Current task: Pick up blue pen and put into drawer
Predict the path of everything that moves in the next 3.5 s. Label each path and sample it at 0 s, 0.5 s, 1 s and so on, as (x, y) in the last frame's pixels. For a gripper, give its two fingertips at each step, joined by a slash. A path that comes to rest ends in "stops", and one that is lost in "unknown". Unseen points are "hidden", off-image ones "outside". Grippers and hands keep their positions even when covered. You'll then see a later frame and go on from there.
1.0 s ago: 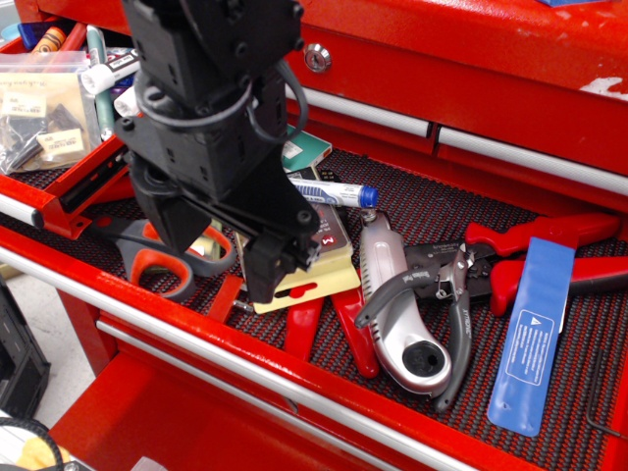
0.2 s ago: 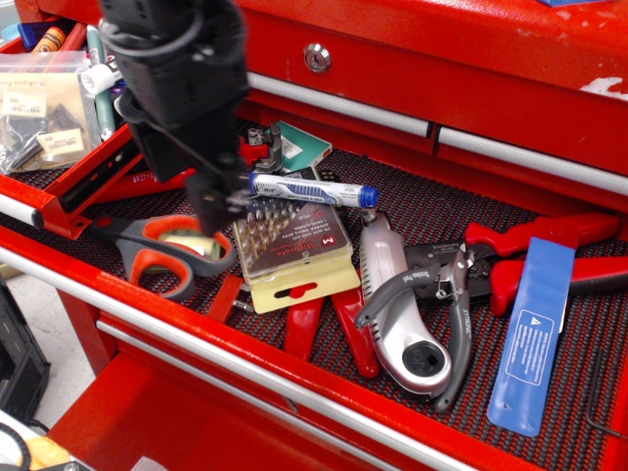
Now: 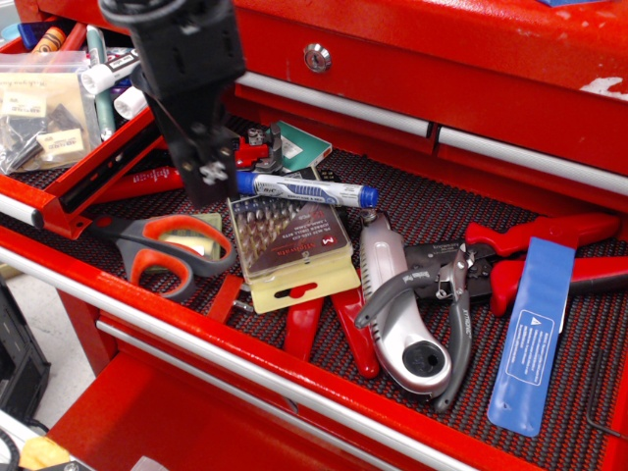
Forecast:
blue and white marker pen: (292, 187) (292, 187) (292, 189) (291, 189) (276, 199) (216, 112) (91, 47) (64, 114)
black robot gripper: (208, 204)/(186, 157) (266, 212)/(263, 164) (303, 219)/(305, 175) (306, 210)/(306, 188) (296, 218)/(296, 196) (240, 130)/(240, 110) (123, 65)/(124, 45) (77, 86)/(51, 43)

